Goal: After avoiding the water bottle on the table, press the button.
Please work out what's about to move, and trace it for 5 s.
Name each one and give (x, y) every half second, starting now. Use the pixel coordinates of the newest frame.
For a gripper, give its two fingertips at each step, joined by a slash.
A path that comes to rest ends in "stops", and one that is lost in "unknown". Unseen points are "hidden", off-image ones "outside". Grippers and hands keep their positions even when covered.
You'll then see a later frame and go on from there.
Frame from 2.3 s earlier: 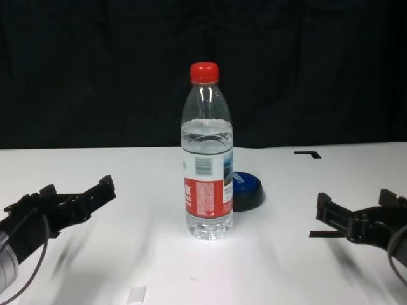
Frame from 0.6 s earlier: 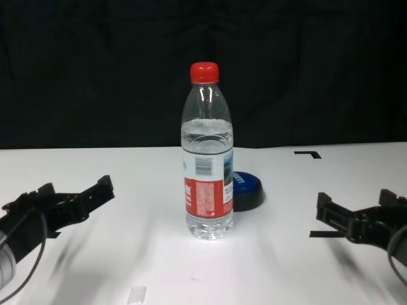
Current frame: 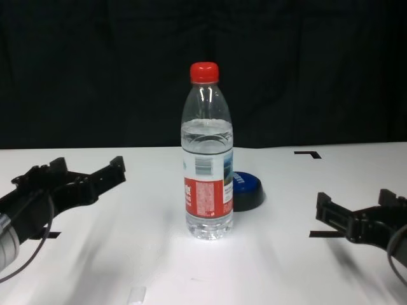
left gripper: (60, 161)/(118, 159) (77, 155)/(134, 155) (95, 152)/(150, 154) (112, 154)/(166, 158) (127, 154)/(179, 159) (135, 152)/(187, 158) (139, 150)/(191, 156) (142, 149)/(192, 155) (145, 148)/(195, 154) (148, 148)/(197, 153) (151, 146)/(201, 152)

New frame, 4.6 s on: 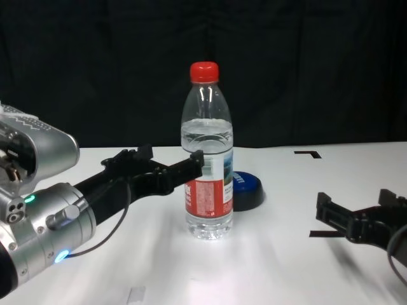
left gripper: (148, 147)/(198, 153) (152, 146)/(201, 152) (154, 145)/(203, 151) (153, 144)/(202, 151) (149, 145)/(198, 150) (144, 145)/(194, 150) (121, 144)/(174, 149) (95, 145)/(150, 149) (66, 149)/(124, 152) (39, 153)/(100, 154) (20, 154)/(83, 154)

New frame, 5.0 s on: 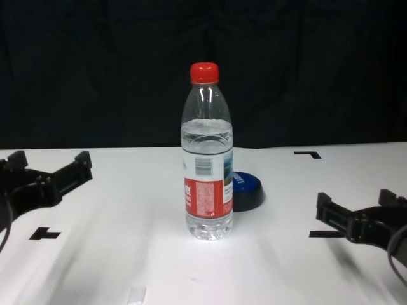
left gripper: (20, 154)/(83, 154) (15, 160)/(80, 160) (17, 163)/(82, 162) (28, 160)/(91, 160) (37, 156)/(99, 158) (45, 153)/(105, 155) (54, 149)/(112, 151) (61, 145)/(118, 148) (65, 142)/(121, 145) (71, 139)/(126, 143) (75, 137)/(128, 141)

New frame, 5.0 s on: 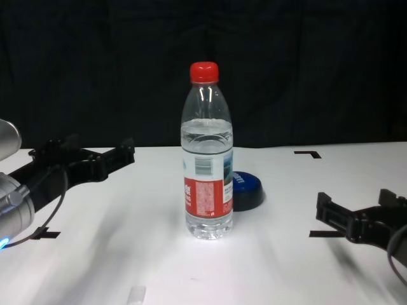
left gripper: (75, 137)/(128, 141) (78, 135)/(130, 140) (81, 134)/(132, 139) (85, 135)/(135, 140) (88, 138)/(137, 143) (93, 138)/(141, 143) (99, 136)/(146, 142) (106, 134)/(152, 140) (113, 133)/(157, 139) (117, 131)/(160, 138) (119, 130)/(162, 137)

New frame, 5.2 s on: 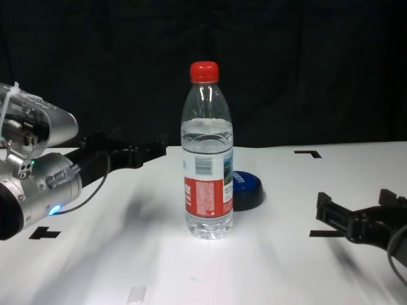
left gripper: (120, 130)/(162, 137) (122, 129)/(164, 136) (126, 128)/(167, 135) (128, 127)/(169, 135) (131, 127)/(172, 135) (134, 126)/(175, 134) (139, 125)/(179, 133) (144, 125)/(184, 133) (148, 125)/(187, 134) (151, 126)/(190, 135) (141, 121)/(181, 130)

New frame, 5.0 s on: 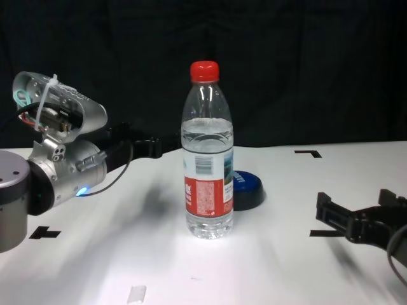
left gripper: (141, 121)/(181, 130) (128, 121)/(170, 129) (116, 120)/(159, 127) (102, 120)/(148, 127) (85, 123)/(136, 130) (74, 125)/(127, 132) (66, 128)/(122, 134) (59, 134)/(116, 139) (51, 140)/(111, 144) (42, 143)/(103, 147) (36, 149)/(98, 152)

